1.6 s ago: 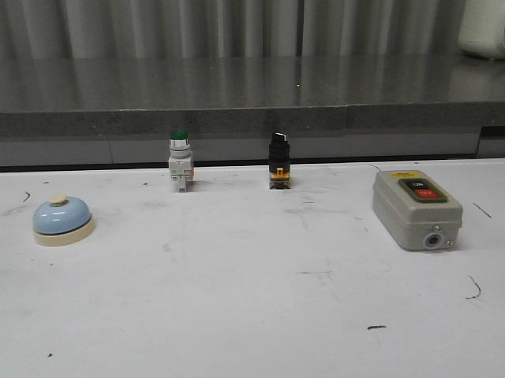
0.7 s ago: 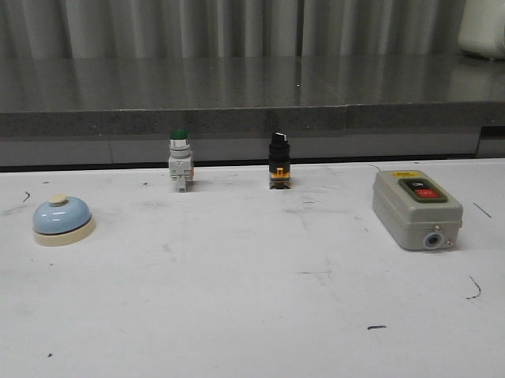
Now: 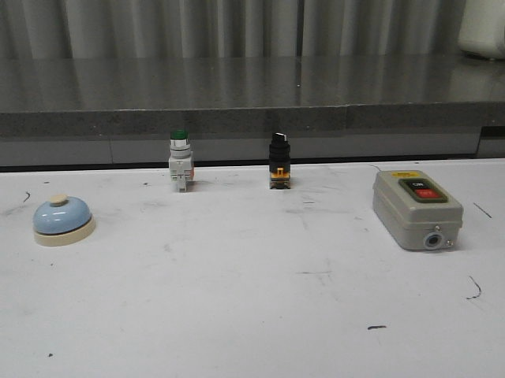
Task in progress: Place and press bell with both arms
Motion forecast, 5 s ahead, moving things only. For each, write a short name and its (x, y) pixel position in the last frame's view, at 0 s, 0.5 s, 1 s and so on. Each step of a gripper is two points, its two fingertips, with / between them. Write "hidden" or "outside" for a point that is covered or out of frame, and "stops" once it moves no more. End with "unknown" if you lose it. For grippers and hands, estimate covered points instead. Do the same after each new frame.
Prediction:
blue desk bell with cream base: (63, 221) (63, 221) (63, 221) (63, 221) (63, 221) (63, 221) (62, 224) (129, 224) (240, 228) (251, 245) (251, 245)
robot's left gripper: outside outside outside outside outside/(13, 161) (38, 211)/(89, 211) (51, 237)/(91, 240) (124, 215)/(162, 222) (237, 242)/(275, 258) (241, 214)/(290, 231) (93, 79)/(149, 82)

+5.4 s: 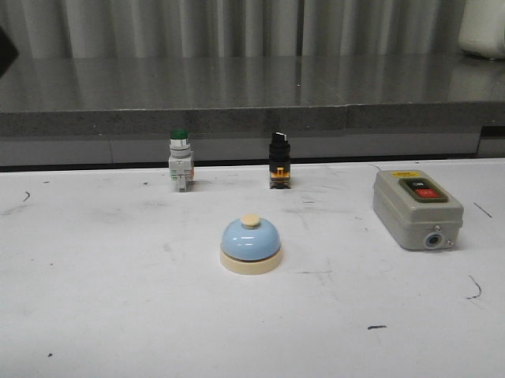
robot's right gripper: outside outside outside outside (273, 83)/(273, 83) (243, 196)/(243, 195) (248, 130)/(248, 130) (396, 9)/(397, 9) outside outside outside

